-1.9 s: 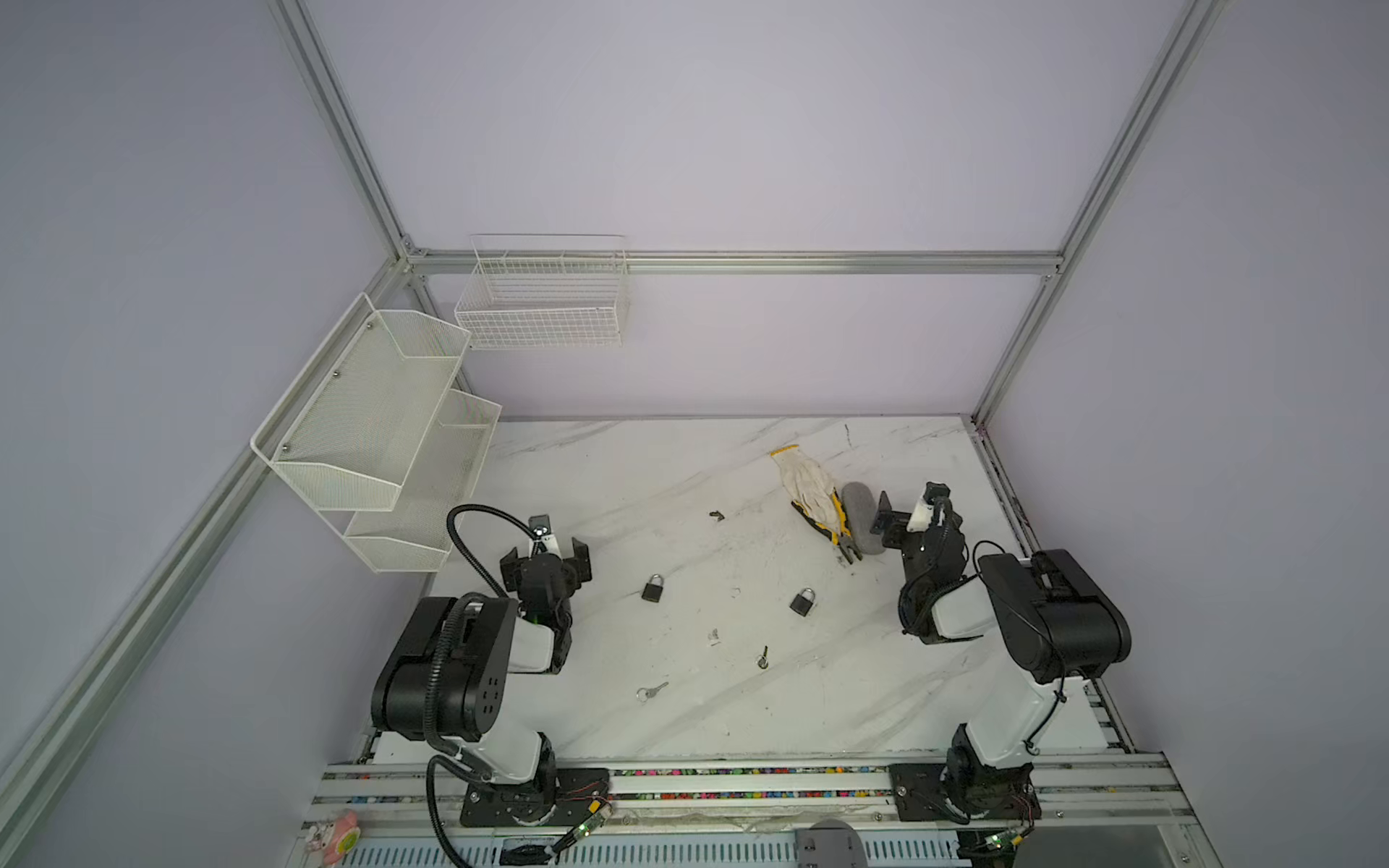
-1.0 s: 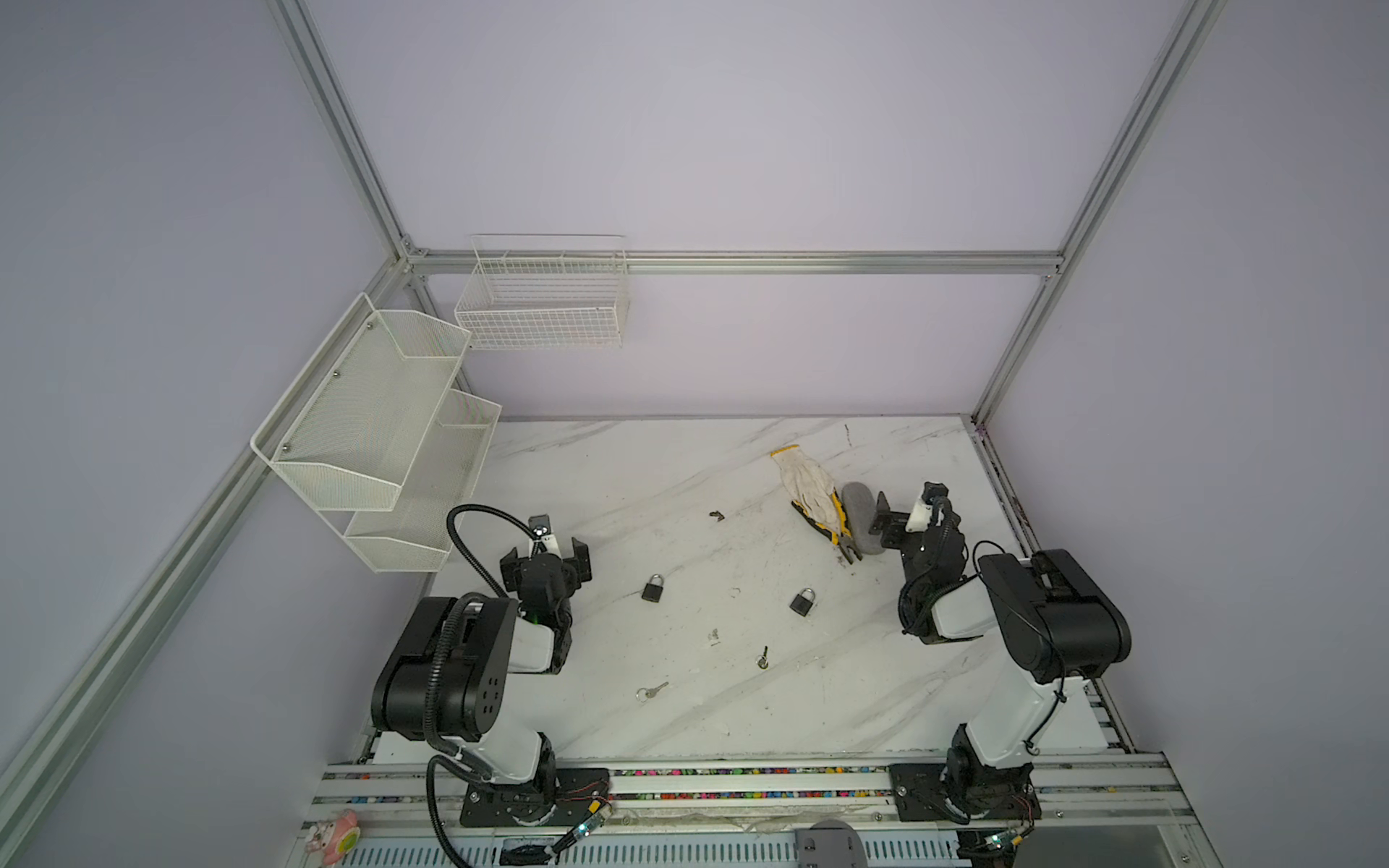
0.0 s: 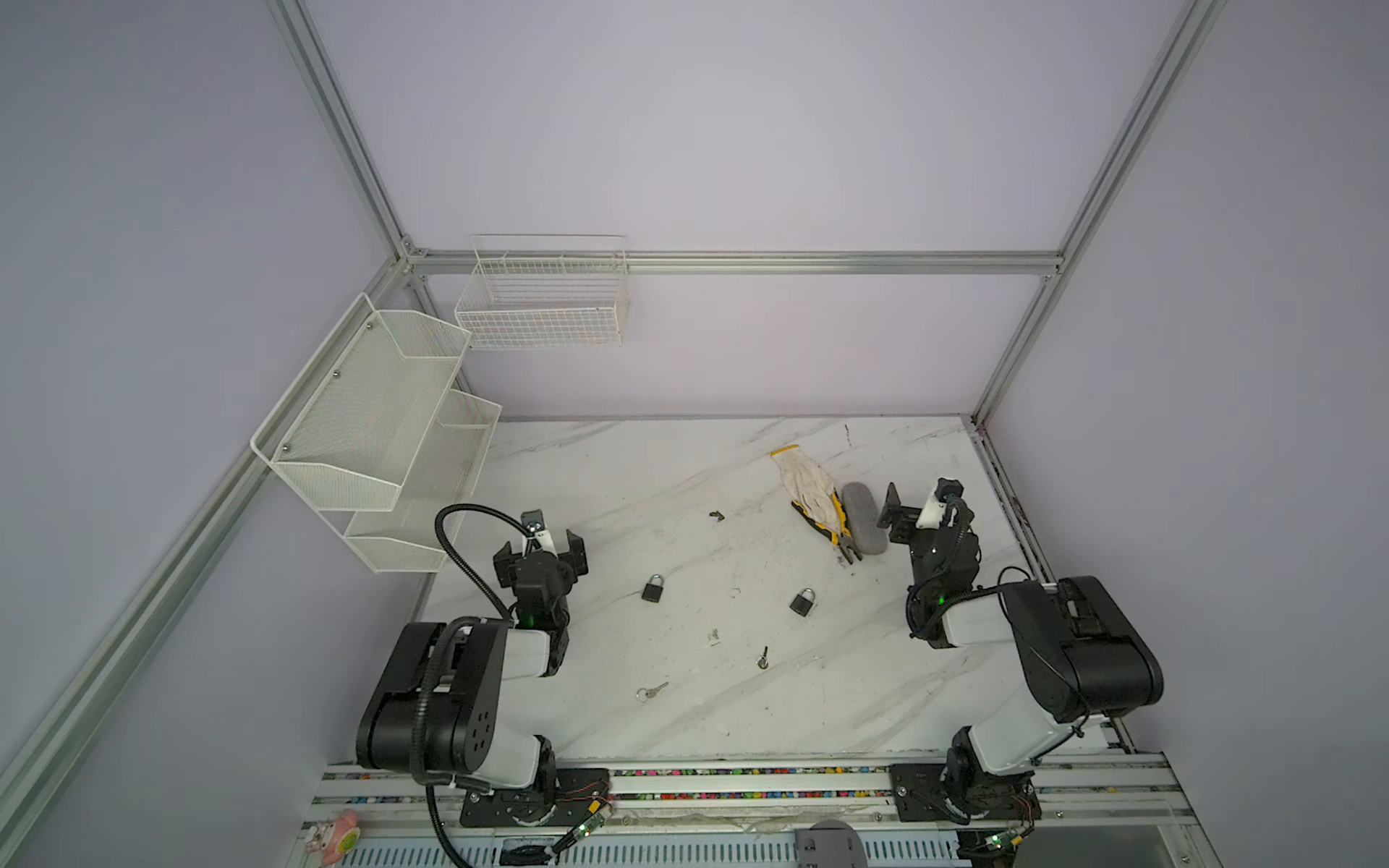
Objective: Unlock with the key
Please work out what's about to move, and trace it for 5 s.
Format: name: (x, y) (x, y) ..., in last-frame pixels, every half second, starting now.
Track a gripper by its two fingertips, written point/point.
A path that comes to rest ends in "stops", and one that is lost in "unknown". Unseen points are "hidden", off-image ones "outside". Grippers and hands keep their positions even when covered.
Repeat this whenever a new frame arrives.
robot's left gripper: (511, 543)/(567, 533) (501, 544)/(554, 517) (544, 560)/(589, 534) (610, 592)/(655, 578) (646, 620)/(693, 612) (642, 633)/(691, 624) (641, 634)/(690, 625) (641, 630)/(691, 621) stops
robot's right gripper: (892, 485)/(946, 492) (917, 455)/(960, 479) (861, 478)/(902, 498) (778, 559)/(824, 562) (742, 638)/(779, 633) (725, 683)/(762, 679) (721, 679)/(762, 677) (725, 652)/(768, 652) (740, 639)/(778, 638) (751, 636)/(775, 636) (759, 636)/(773, 636)

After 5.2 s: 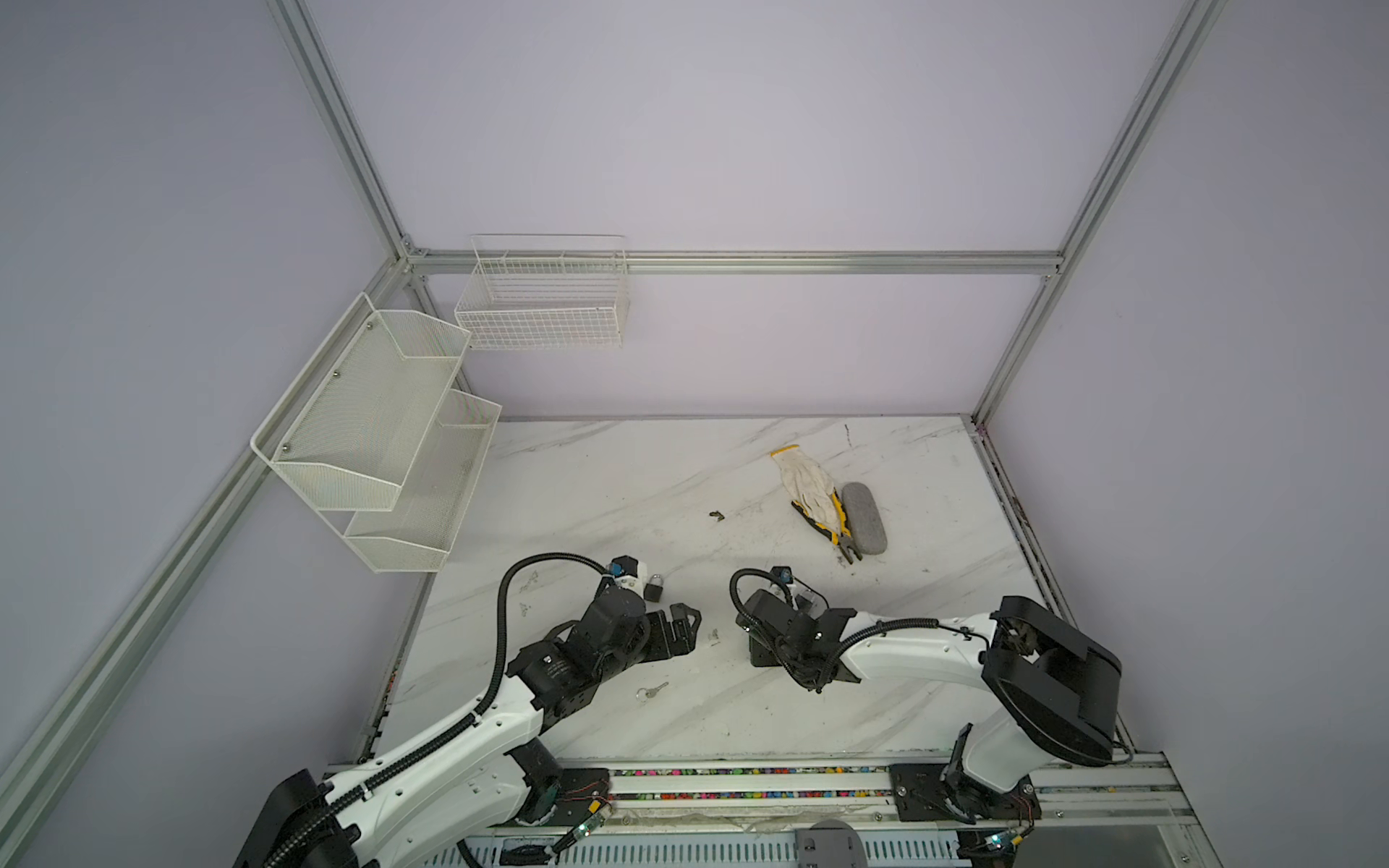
robot's left gripper: (650, 624)/(699, 616) (653, 624)/(701, 616) (666, 608)/(706, 588) (687, 595)/(712, 558) (703, 570)/(716, 528) (707, 553)/(711, 519) (702, 544)/(704, 519) (702, 540)/(702, 525) (703, 536)/(703, 533) (705, 538)/(705, 536) (719, 534)/(720, 534)
robot's right gripper: (762, 635)/(773, 635) (773, 628)/(776, 628) (761, 606)/(763, 605) (729, 575)/(730, 574) (697, 551)/(699, 550) (693, 552)/(695, 551) (707, 548)/(708, 547) (713, 544)/(714, 543) (718, 543)/(719, 542) (716, 547)/(727, 542) (740, 534)/(755, 530)

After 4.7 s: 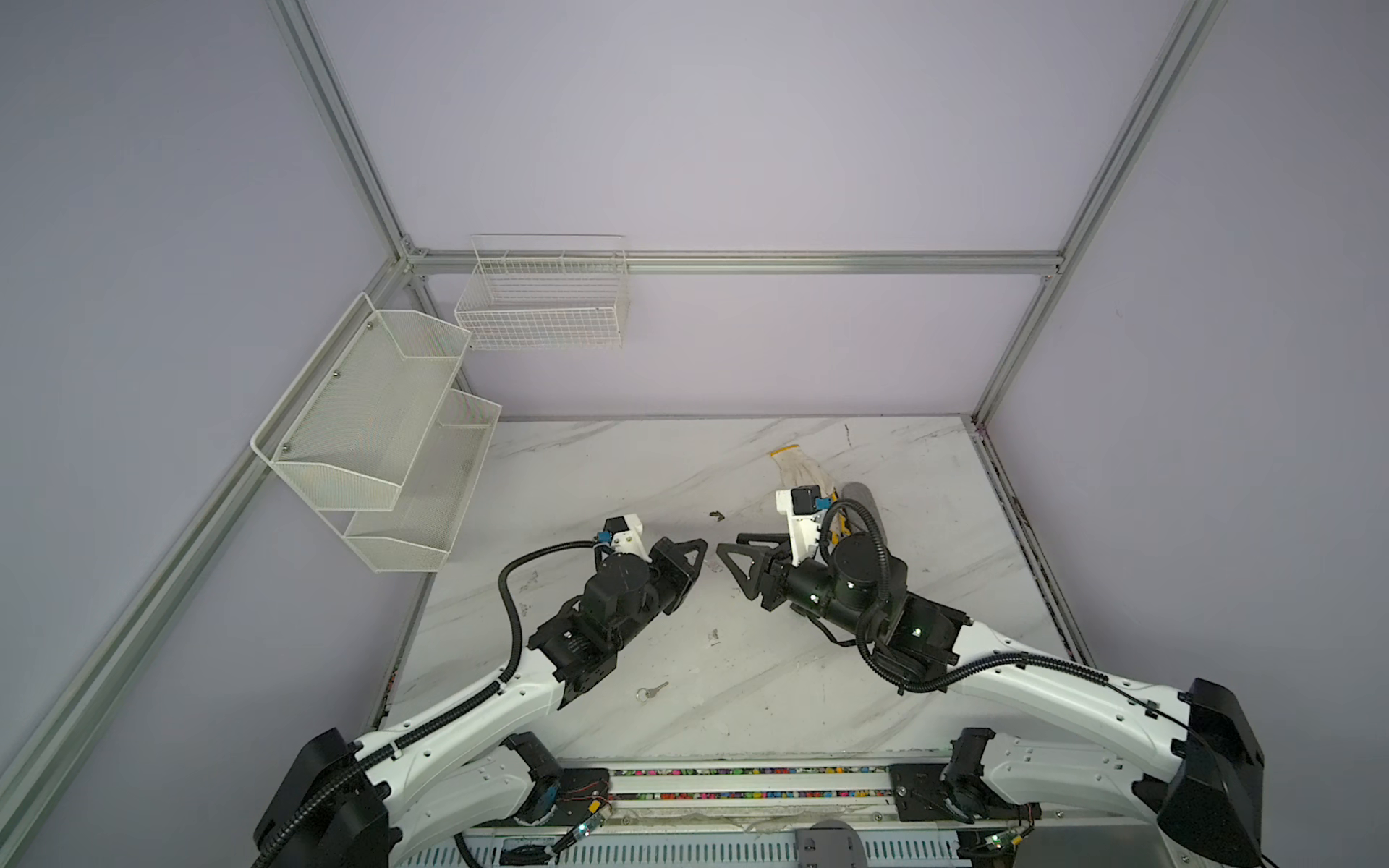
robot's left gripper: (704, 544)/(705, 542) (731, 528)/(733, 528) (750, 523)/(752, 524) (758, 517)/(759, 518) (761, 520)/(762, 521) (761, 517)/(763, 518) (726, 516)/(765, 522) (742, 574)/(796, 585) (788, 588)/(830, 612) (788, 594)/(820, 613) (788, 598)/(815, 609)
robot's right gripper: (720, 547)/(739, 538) (749, 539)/(760, 537) (748, 552)/(752, 549) (751, 554)/(752, 552) (754, 550)/(755, 549) (755, 547)/(756, 547) (788, 532)/(789, 532) (835, 536)/(837, 536) (860, 538)/(861, 539) stops

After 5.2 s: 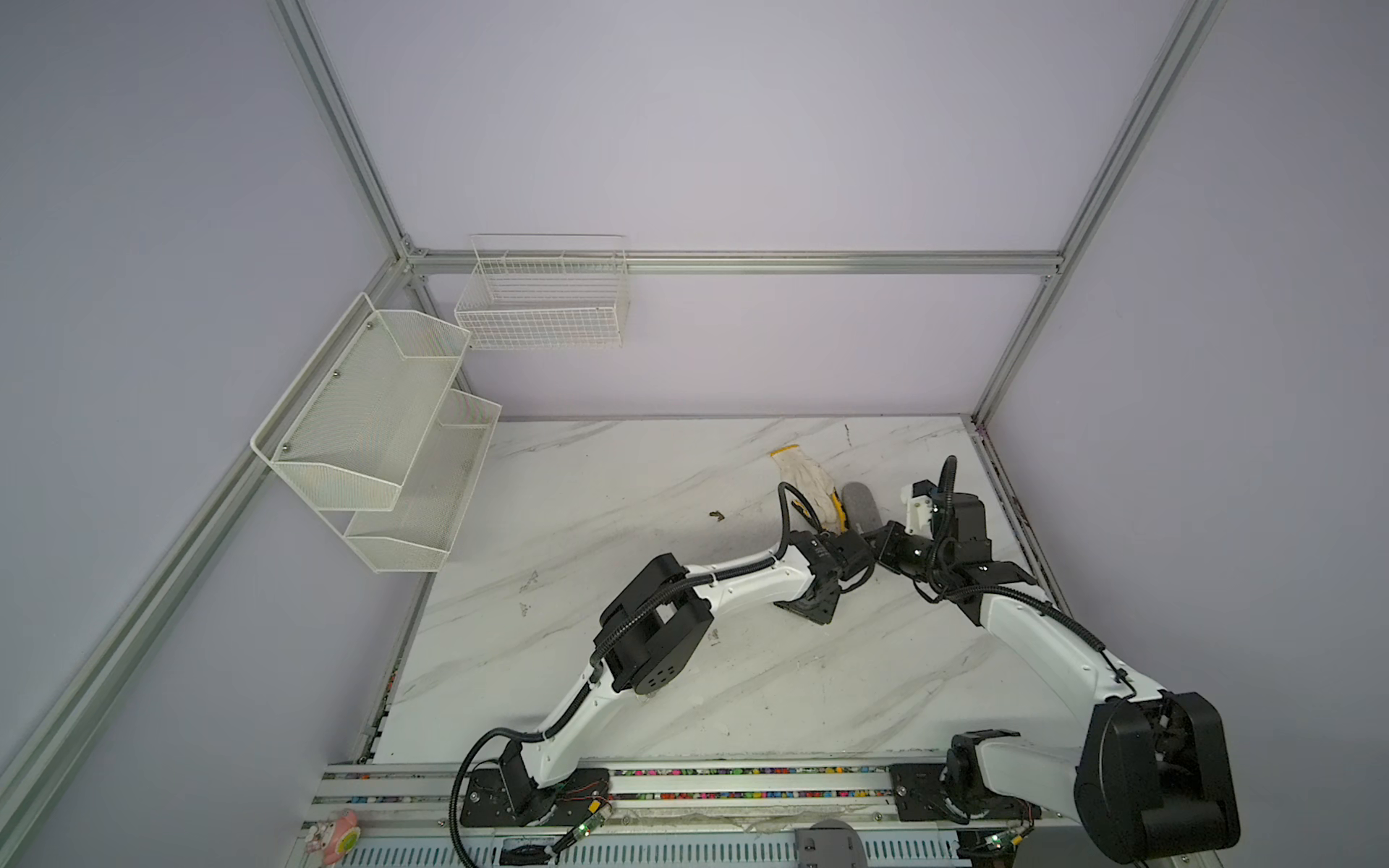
black-headed key: hidden hidden hidden hidden (781, 564) (736, 587) (721, 582) stops
robot's left gripper: (791, 598)/(815, 608) (793, 600)/(813, 607) (794, 598)/(809, 603) (768, 561)/(786, 561) (714, 549)/(730, 542) (700, 553)/(715, 543) stops
robot's right gripper: (860, 539)/(862, 540) (859, 538)/(861, 539) (858, 538)/(860, 539) (854, 539)/(856, 540) (798, 559)/(800, 560) (739, 600)/(741, 600) (721, 588)/(723, 588) (723, 583)/(725, 583) (720, 585)/(721, 585) (724, 579)/(726, 579) (714, 586)/(716, 586)

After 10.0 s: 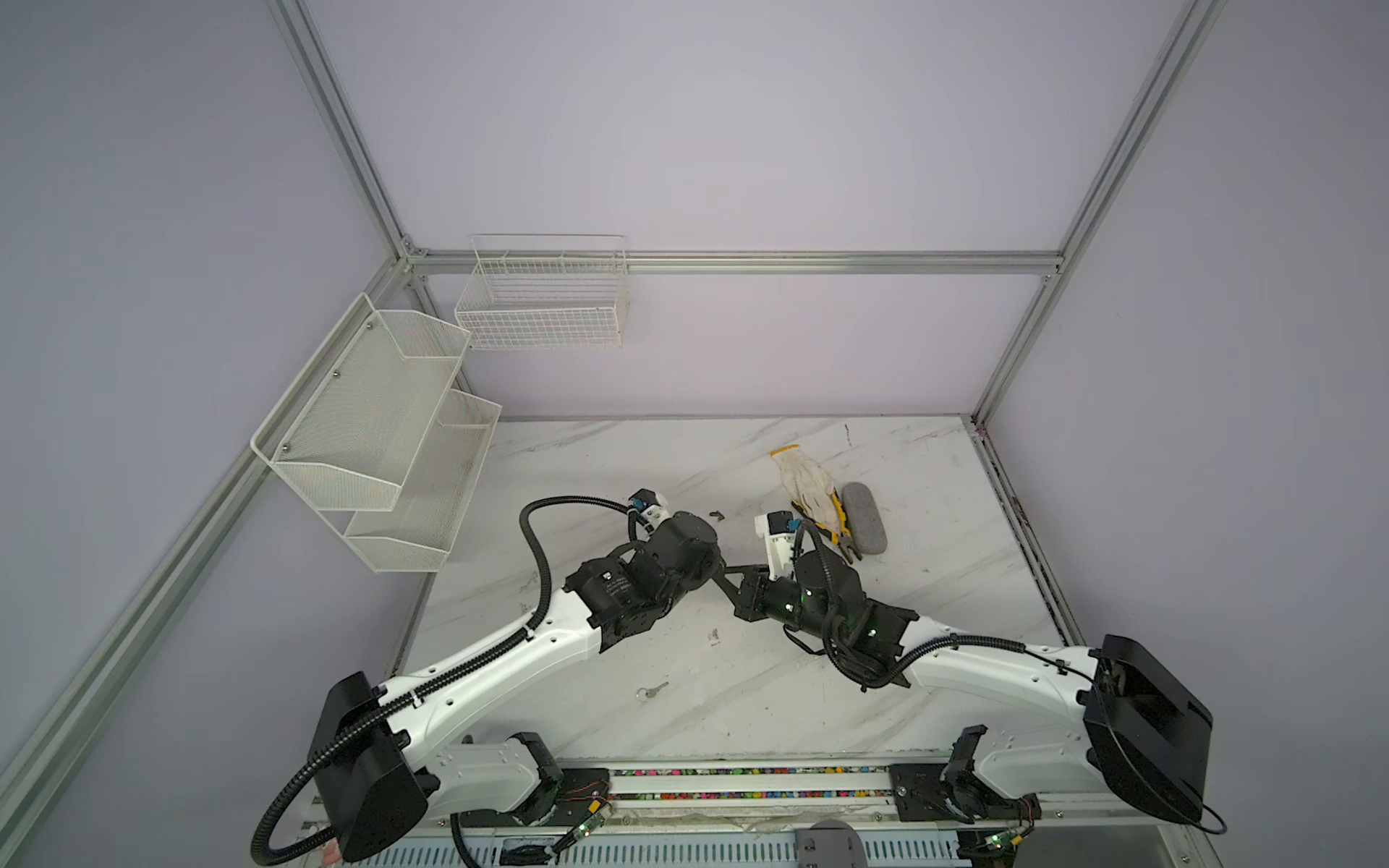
robot's left gripper: (700, 552)/(715, 543) (702, 549)/(717, 540) (697, 544)/(712, 535) (696, 540)/(711, 531) (700, 538)/(714, 529) (701, 537)/(716, 528) (699, 537)/(712, 528) (695, 530)/(707, 519) (693, 533)/(704, 523) (669, 544)/(685, 538) (669, 553)/(686, 556)
robot's right gripper: (715, 571)/(717, 571) (715, 564)/(716, 564) (719, 567)/(726, 566) (713, 565)/(722, 565) (714, 555)/(722, 556) (714, 549)/(718, 550) (710, 550)/(712, 551) (703, 544)/(704, 545) (704, 546)/(705, 547) (712, 542)/(727, 547) (718, 504)/(747, 501)

